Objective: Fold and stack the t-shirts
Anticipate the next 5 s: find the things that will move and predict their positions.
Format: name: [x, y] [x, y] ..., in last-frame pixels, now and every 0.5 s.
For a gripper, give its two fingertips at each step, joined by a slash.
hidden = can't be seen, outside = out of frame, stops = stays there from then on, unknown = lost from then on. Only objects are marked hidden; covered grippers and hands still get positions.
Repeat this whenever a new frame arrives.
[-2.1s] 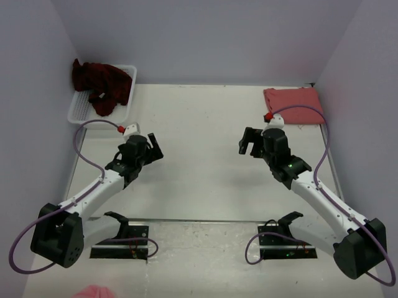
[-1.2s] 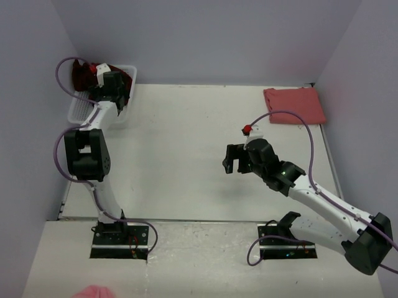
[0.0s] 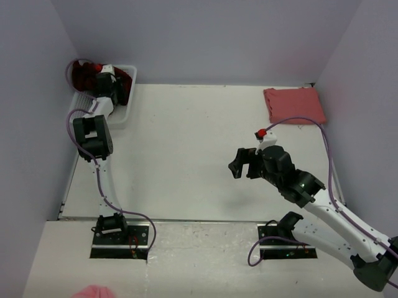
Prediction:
dark red t-shirt: [103, 84] [103, 81] [135, 44] [195, 128] [190, 182] stops
robot's left gripper: [112, 95]/[122, 93] [117, 82]/[117, 82] outside [163, 72]/[178, 77] [151, 128]/[172, 125] [155, 165]/[159, 165] [156, 166]/[160, 165] [155, 168]/[158, 166] stops
robot's right gripper: [229, 165]/[249, 162] [228, 168]/[248, 166] [232, 163]/[253, 164] [242, 148]/[264, 152] [219, 168]/[239, 165] [187, 182]/[201, 175] [188, 188]/[196, 183] [187, 185]/[193, 181] [183, 182]/[189, 178] [184, 181]/[188, 178] [187, 178]/[187, 178]

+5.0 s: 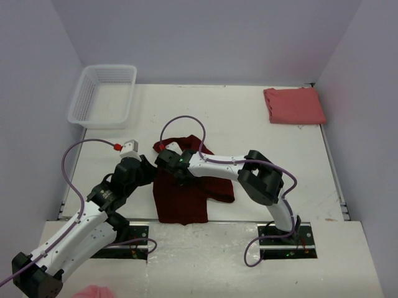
dark red t-shirt: [188, 181] [189, 180] [192, 177] [197, 170] [199, 163] [203, 162] [203, 162] [203, 162] [204, 162] [205, 161] [206, 159]
robot's left gripper: [154, 170]/[158, 169] [158, 178]/[161, 177] [169, 181]/[169, 181] [173, 168]/[173, 168] [167, 157]/[170, 156] [148, 161]/[162, 155] [150, 184]/[158, 180] [148, 192]/[157, 186] [152, 193]/[160, 188] [162, 181]/[162, 181] [161, 164]/[161, 164]
robot's right gripper: [187, 178]/[187, 178] [198, 162]/[198, 162] [220, 147]/[220, 147] [257, 146]/[257, 146] [271, 144]/[271, 144] [275, 141]/[275, 141] [274, 141]/[274, 141] stops

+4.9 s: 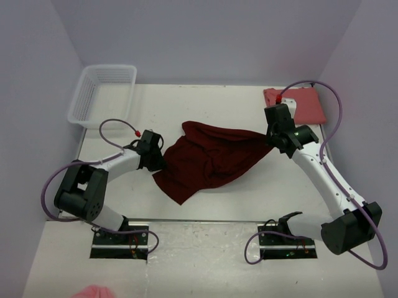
dark red t-shirt: [206, 159] [206, 158] [206, 158] [206, 158] [206, 158] [206, 158] [205, 159] [205, 159] [205, 159] [197, 143] [172, 143]
robot's left gripper: [163, 167]/[163, 167] [145, 172]/[160, 166] [143, 180]/[153, 176] [146, 176]/[152, 174] [148, 175]/[157, 170] [148, 176]/[155, 172] [144, 187]/[152, 183] [149, 187]/[152, 186] [152, 186]/[152, 186] [128, 130]/[128, 130] [80, 101]/[80, 101]
robot's right gripper: [274, 139]/[274, 139] [276, 137]/[276, 137] [277, 137]/[277, 137] [276, 136]/[276, 136] [275, 136]/[275, 136] [274, 136]/[274, 136] [271, 135]/[271, 135] [272, 134]/[272, 134] [272, 134]/[272, 134] [276, 119]/[276, 119] [283, 101]/[283, 101]

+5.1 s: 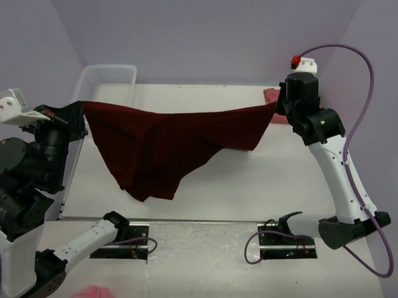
dark red t-shirt: [169, 143] [181, 144] [193, 145] [198, 141] [186, 134] [188, 136] [180, 137] [169, 141] [154, 159] [162, 184] [179, 203]
robot's left gripper: [80, 99]/[80, 99] [89, 69]/[89, 69] [54, 60]/[54, 60] [90, 50]/[90, 50] [80, 60]/[80, 60] [81, 61]/[81, 61] [75, 66]/[75, 66] [59, 72]/[59, 72] [21, 93]/[21, 93] outside outside
robot's right gripper: [283, 99]/[283, 99] [297, 83]/[297, 83] [339, 78]/[339, 78] [309, 74]/[309, 74] [310, 76]/[310, 76] [309, 76]/[309, 76] [306, 75]/[306, 75] [308, 79]/[308, 79] [317, 105]/[317, 105] [335, 132]/[335, 132] [358, 157]/[358, 157]

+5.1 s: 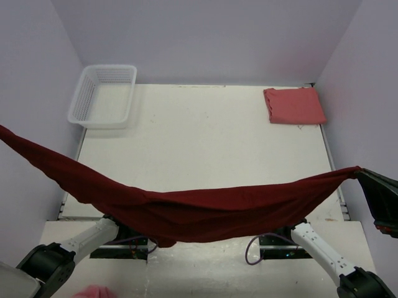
dark red t-shirt: [180, 205] [190, 192] [200, 179] [202, 162] [199, 142] [200, 148] [200, 148] [200, 152] stops
robot's left gripper: outside [127, 69]/[127, 69] [172, 95]/[172, 95] [168, 60]/[168, 60] [160, 62]/[160, 62] [160, 87]/[160, 87] [153, 82]/[153, 82] [153, 114]/[153, 114] [154, 113]/[154, 113] [162, 95]/[162, 95] [158, 115]/[158, 115]
robot's right gripper: [356, 157]/[356, 157] [294, 131]/[294, 131] [264, 117]/[264, 117] [273, 103]/[273, 103] [276, 99]/[276, 99] [279, 108]/[279, 108] [278, 113]/[278, 113] [276, 119]/[276, 119] stops

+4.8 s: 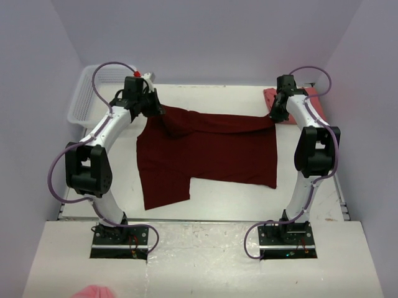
robot's left gripper: [164, 111]/[164, 111] [150, 126]/[150, 126] [147, 139]/[151, 138] [144, 128]/[153, 125] [162, 124]/[162, 124] [172, 127]/[173, 127] [181, 136]/[187, 136] [174, 137]/[179, 138] [175, 140]/[177, 140] [177, 139]/[177, 139] [174, 124]/[174, 124]
robot's right gripper: [275, 121]/[275, 121] [272, 123]/[272, 123] [272, 124]/[272, 124] [270, 134]/[272, 134] [215, 116]/[215, 116] [198, 134]/[198, 134] [204, 139]/[204, 139] [213, 135]/[213, 135] [217, 135]/[217, 135] stops

